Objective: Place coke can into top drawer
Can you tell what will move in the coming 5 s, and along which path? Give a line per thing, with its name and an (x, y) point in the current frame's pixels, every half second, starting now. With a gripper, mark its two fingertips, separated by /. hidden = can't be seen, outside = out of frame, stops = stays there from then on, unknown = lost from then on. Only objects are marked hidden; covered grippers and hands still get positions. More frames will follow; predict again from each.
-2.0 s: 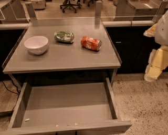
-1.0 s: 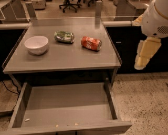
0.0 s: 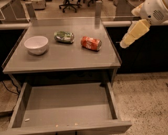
robot gripper with yellow fingers: (123, 46)/(132, 12) (116, 48)/(126, 16) (104, 52)/(116, 25) (92, 54)/(106, 32) (90, 53)/(103, 32) (87, 52)/(100, 32) (86, 52)/(98, 34) (85, 54)/(96, 36) (85, 54)/(95, 37) (86, 50)/(92, 40) (87, 49)/(92, 40)

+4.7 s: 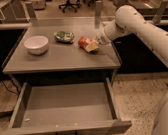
red coke can: (88, 45) (88, 44) (90, 43) (91, 42) (93, 40) (96, 44) (100, 50) (96, 56) (91, 69) (85, 82) (83, 86)
robot gripper with yellow fingers: (87, 50)/(92, 40) (87, 49)/(92, 40) (88, 48)/(93, 39) (90, 47)/(95, 38) (91, 45)/(97, 36) (94, 50)/(100, 39) (98, 56)/(105, 44) (95, 62)/(102, 51) (89, 76)/(96, 63) (83, 89)/(90, 75) (82, 94)/(88, 80)

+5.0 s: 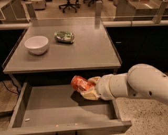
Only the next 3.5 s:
red coke can: (83, 86) (77, 96) (73, 102) (70, 104) (68, 107) (67, 108) (67, 109) (67, 110)
robot gripper with yellow fingers: (82, 94)/(88, 80) (76, 104)/(82, 90) (72, 109)/(79, 96) (69, 111)/(76, 98) (66, 113)/(73, 101) (65, 117)/(75, 99) (64, 120)/(78, 97) (64, 122)/(79, 96)

